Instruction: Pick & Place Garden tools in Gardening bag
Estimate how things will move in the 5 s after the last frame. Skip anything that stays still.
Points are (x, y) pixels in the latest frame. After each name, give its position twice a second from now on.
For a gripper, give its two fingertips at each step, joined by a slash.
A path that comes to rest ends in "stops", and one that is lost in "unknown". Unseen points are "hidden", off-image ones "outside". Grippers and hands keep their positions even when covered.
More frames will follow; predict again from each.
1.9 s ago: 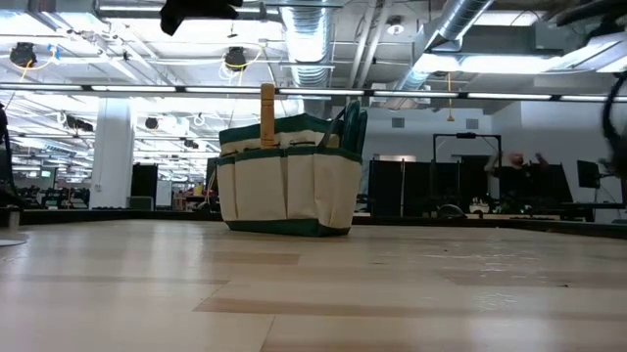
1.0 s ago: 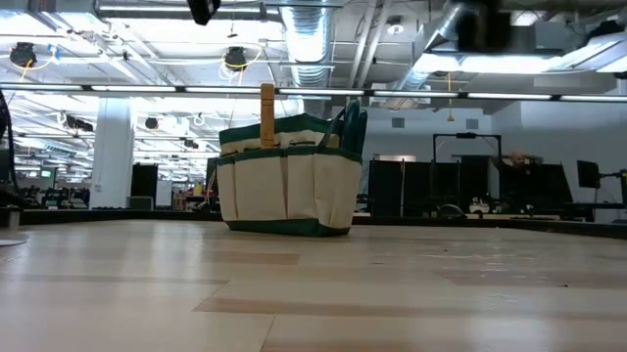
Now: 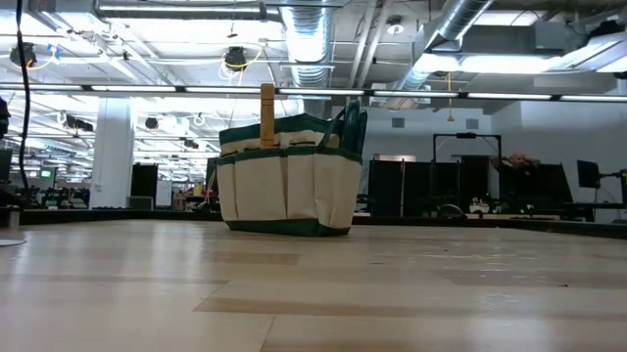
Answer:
wide trowel with wooden handle: hidden hidden hidden hidden hidden hidden hidden hidden hidden (317, 36) (305, 60)
left gripper: outside outside outside outside outside (227, 10)/(222, 5) (231, 16)/(226, 10) outside outside (306, 43)/(310, 35) (307, 42)/(310, 34)

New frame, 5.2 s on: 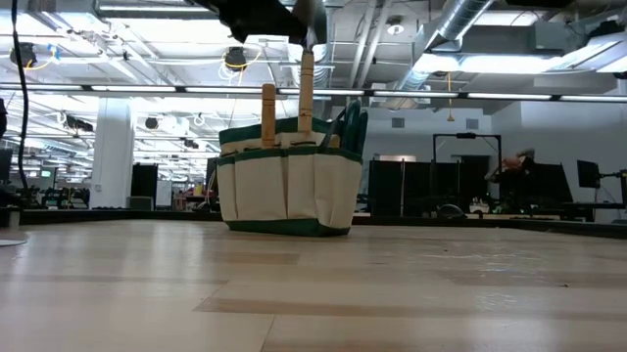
wide trowel with wooden handle: (308, 61) (310, 74) (313, 88) (311, 104) (307, 115) (309, 110) (314, 105) (315, 110) (314, 112) (318, 102) (315, 106)
hand rake with orange wooden handle: (268, 145) (271, 145) (274, 145) (275, 146) (273, 147) (279, 146) (287, 146) (288, 149) (287, 150) (291, 143) (286, 140)
green-handled pruners: (351, 145) (352, 145) (354, 146) (354, 147) (353, 147) (356, 147) (360, 148) (360, 148) (360, 148) (364, 146) (365, 142)
left gripper: (308, 42)/(311, 33) (311, 54)/(313, 46) (314, 65)/(315, 58) (312, 80)/(313, 73) (306, 92)/(308, 83) (308, 84)/(310, 77) (311, 77)/(313, 71) (312, 82)/(313, 76) (311, 86)/(313, 81) (314, 76)/(315, 71) (312, 83)/(313, 77)

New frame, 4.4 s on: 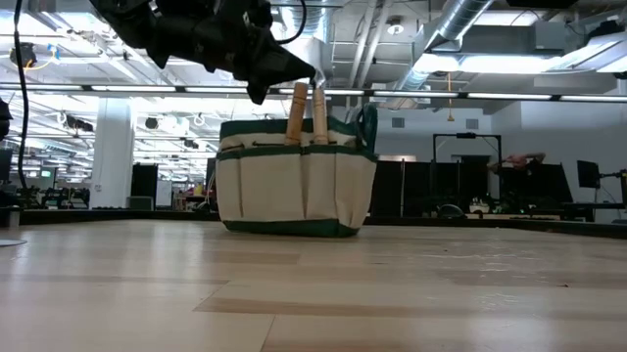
wide trowel with wooden handle: (318, 102) (315, 106) (312, 109) (309, 114) (305, 121) stops
hand rake with orange wooden handle: (292, 144) (287, 141) (281, 138) (276, 136) stops
left gripper: (315, 74)/(315, 69) (312, 81)/(314, 75) (310, 88)/(312, 81) (308, 95)/(309, 87) (302, 101)/(304, 93) (285, 67)/(282, 51) (220, 66)/(217, 43) (76, 118)/(83, 103) outside outside outside

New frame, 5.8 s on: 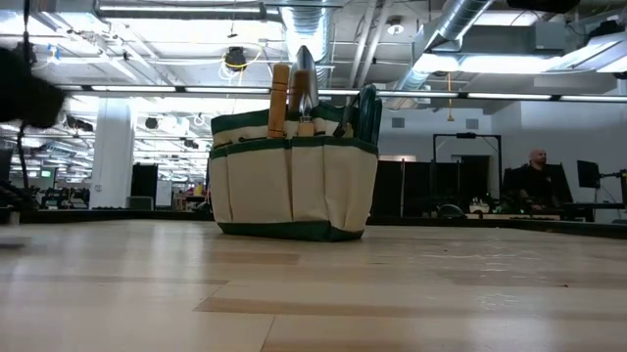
wide trowel with wooden handle: (306, 119) (306, 119) (306, 119) (306, 119) (306, 119) (306, 119) (306, 119) (306, 119) (306, 119) (311, 119) (319, 118)
narrow trowel with wooden handle: (2, 238) (180, 53) (200, 47) (200, 47) (194, 2) (214, 10) (211, 57) (218, 90) (229, 97) (231, 106) (231, 117)
left gripper: outside (187, 52)/(190, 46) (209, 48)/(211, 42) (208, 47)/(210, 41) outside (219, 3)/(221, 0) (217, 52)/(218, 48) (224, 82)/(224, 78) (235, 87)/(234, 82) (236, 97)/(235, 92) (236, 108)/(235, 102)

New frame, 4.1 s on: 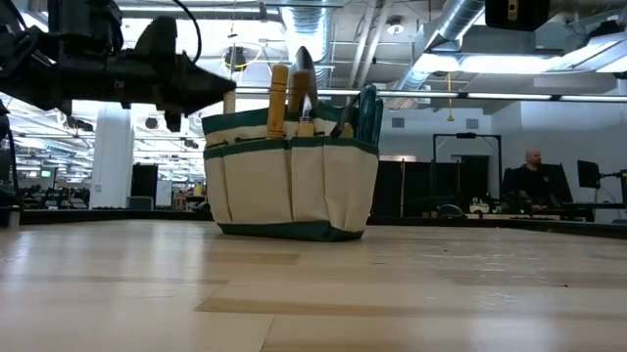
wide trowel with wooden handle: (306, 119) (313, 119) (320, 118) (325, 117) (327, 117) (329, 116) stops
narrow trowel with wooden handle: (230, 98) (231, 108) (231, 119) (230, 124) (228, 122) (226, 120) (222, 116) (223, 119) (220, 128) hidden hidden
hand rake with orange wooden handle: (275, 136) (281, 134) (286, 133) (290, 132) (291, 131) (293, 130) stops
left gripper: (236, 88)/(235, 83) (236, 99)/(235, 94) (236, 111)/(235, 104) (234, 119)/(234, 107) (229, 124)/(230, 100) (224, 128)/(227, 92) (221, 137)/(219, 85) (220, 141)/(215, 80) (221, 145)/(218, 86) (221, 149)/(222, 96) (221, 150)/(221, 106)

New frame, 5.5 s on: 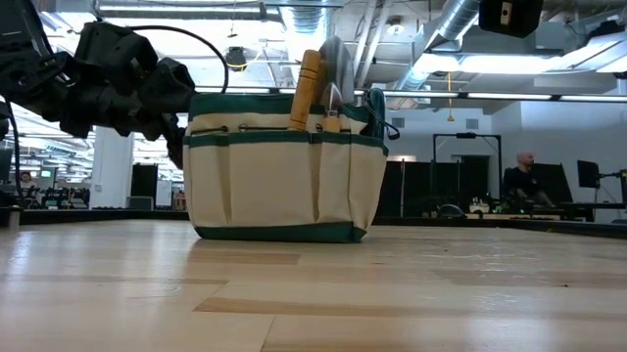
narrow trowel with wooden handle: hidden hidden hidden (159, 226) (159, 225) (160, 225) (160, 225) (164, 218) (178, 187) (207, 55) (193, 35)
left gripper: (220, 149)/(219, 110) (223, 146)/(223, 106) (224, 144)/(226, 99) (224, 138)/(227, 87) (201, 120)/(221, 93) (158, 185)/(168, 174) (151, 220)/(157, 213) (157, 226)/(161, 219) (172, 194)/(175, 187) (209, 54)/(209, 48) (195, 37)/(194, 32)
right gripper: outside outside (438, 19)/(443, 0) (439, 25)/(441, 0) (429, 50)/(424, 13) (432, 70)/(422, 35) (434, 74)/(424, 37) (434, 74)/(426, 37) (435, 74)/(426, 38) (435, 74)/(426, 38) (437, 67)/(427, 29)

